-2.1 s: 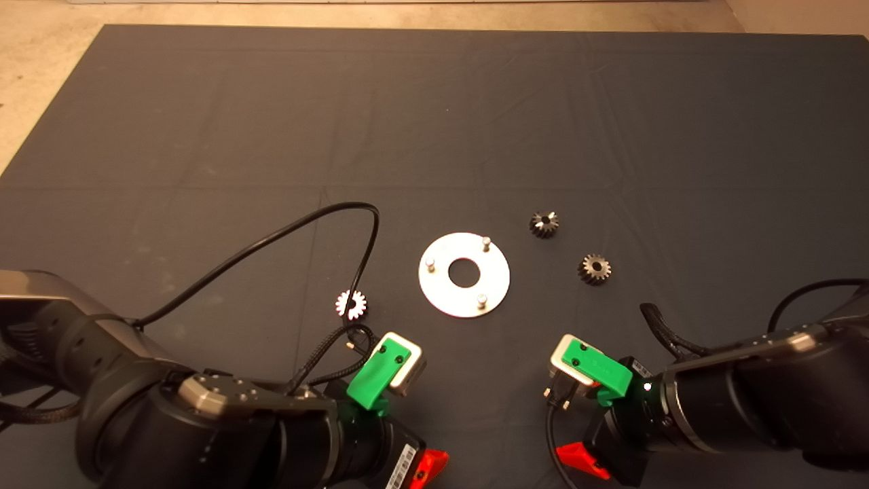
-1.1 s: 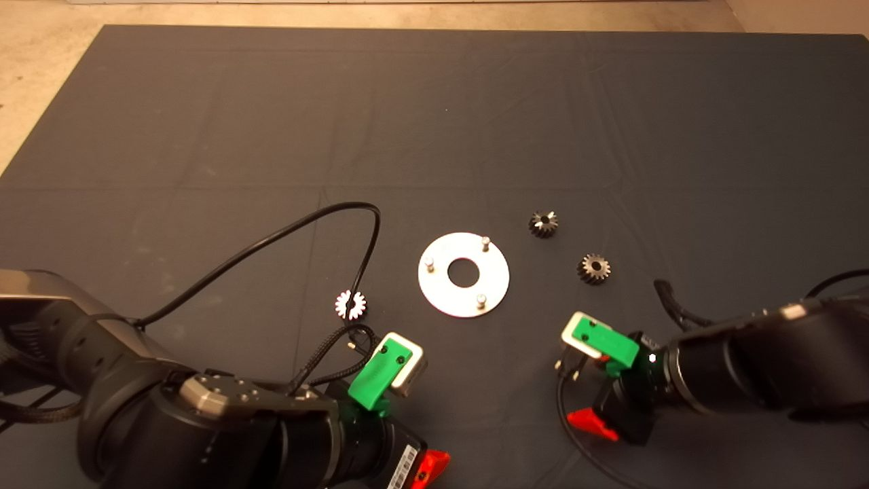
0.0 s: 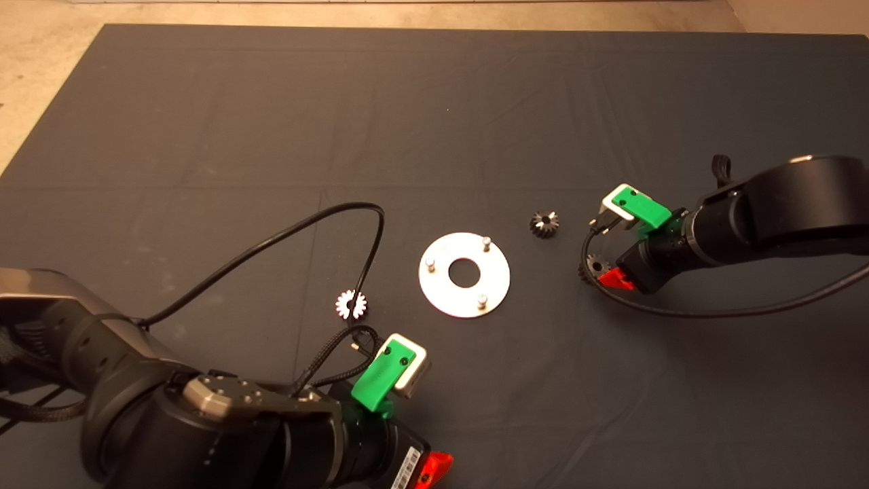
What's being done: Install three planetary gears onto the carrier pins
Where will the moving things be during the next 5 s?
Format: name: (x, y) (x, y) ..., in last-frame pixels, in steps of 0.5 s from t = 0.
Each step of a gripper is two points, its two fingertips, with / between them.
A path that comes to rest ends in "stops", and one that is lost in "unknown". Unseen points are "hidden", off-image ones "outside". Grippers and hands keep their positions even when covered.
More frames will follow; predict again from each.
robot's right gripper: (605, 277)/(640, 247) (596, 276)/(629, 248) (595, 277)/(628, 251) (583, 293)/(614, 267) (586, 289)/(617, 262) (588, 284)/(620, 258) (587, 280)/(615, 259) (589, 279)/(613, 260) (591, 277)/(611, 262) stops

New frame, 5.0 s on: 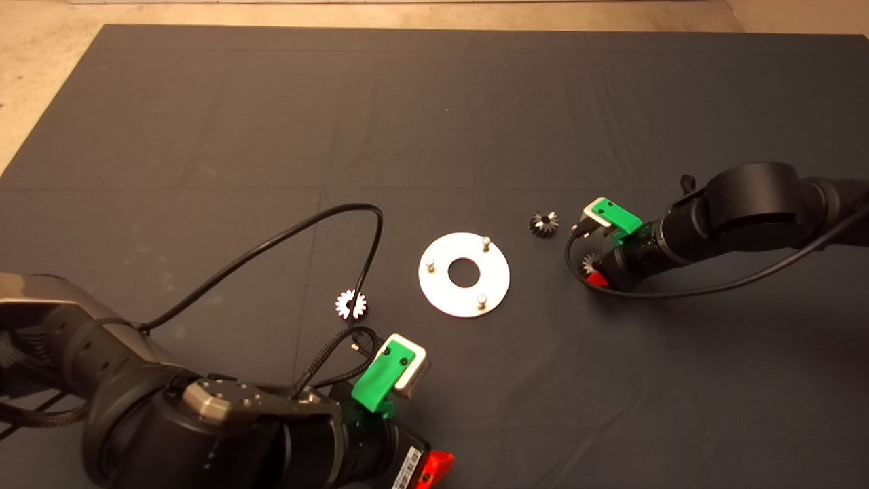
dark metal gear: (593, 268) (591, 265) (589, 264) (589, 264) (588, 264) (588, 266) (582, 280) (569, 286) (531, 294) (499, 293) (490, 291)
robot's right gripper: (592, 279)/(607, 267) (587, 276)/(603, 264) (583, 275)/(599, 262) (583, 275)/(599, 263) (584, 275)/(598, 264) (585, 275)/(598, 264) (581, 287)/(592, 275) (571, 303)/(580, 287) (528, 311)/(535, 292) (508, 307)/(515, 288) (489, 305)/(495, 285)

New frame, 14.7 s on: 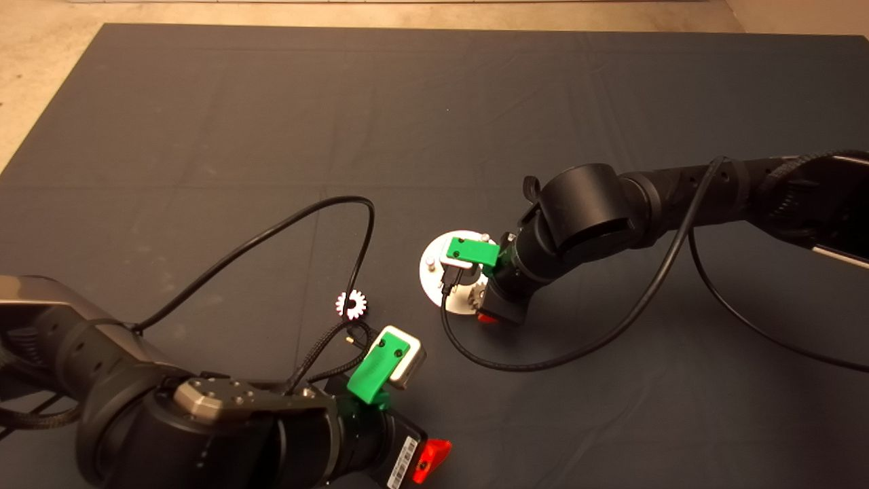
robot's right gripper: (482, 315)/(492, 282) (480, 320)/(494, 277) (484, 321)/(498, 277) (504, 298)/(520, 256) (526, 273)/(546, 237) (531, 251)/(554, 220) (538, 233)/(562, 203) (542, 229)/(567, 200) (540, 229)/(565, 201) (537, 232)/(561, 203) (536, 240)/(560, 212)

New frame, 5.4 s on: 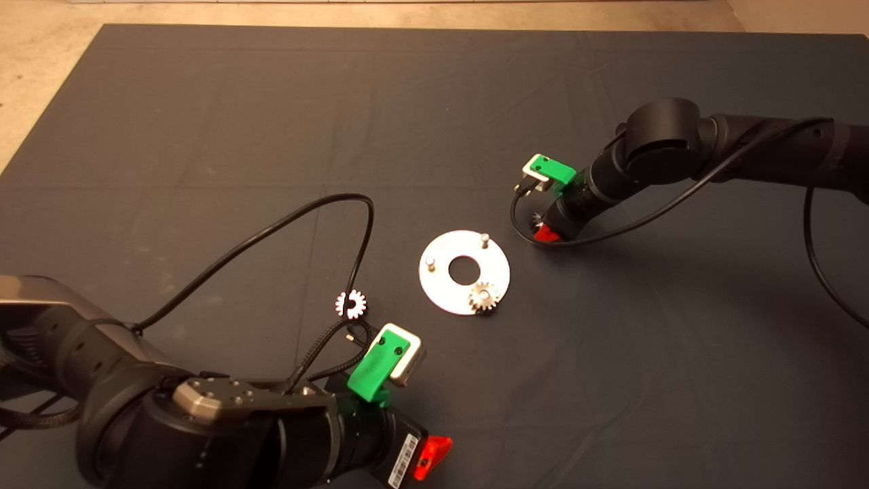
dark metal gear: (545, 224) (544, 223) (543, 222) (543, 221) (544, 221) (540, 221) (531, 220) (521, 219) (499, 227) (484, 234) (486, 235)
robot's right gripper: (538, 238)/(560, 213) (538, 234)/(555, 214) (540, 230)/(553, 216) (540, 230)/(552, 216) (541, 229)/(552, 217) (541, 232)/(551, 220) (532, 229)/(541, 216) (523, 228)/(531, 213) (503, 235)/(511, 219) (483, 243)/(490, 226) (487, 243)/(494, 226)

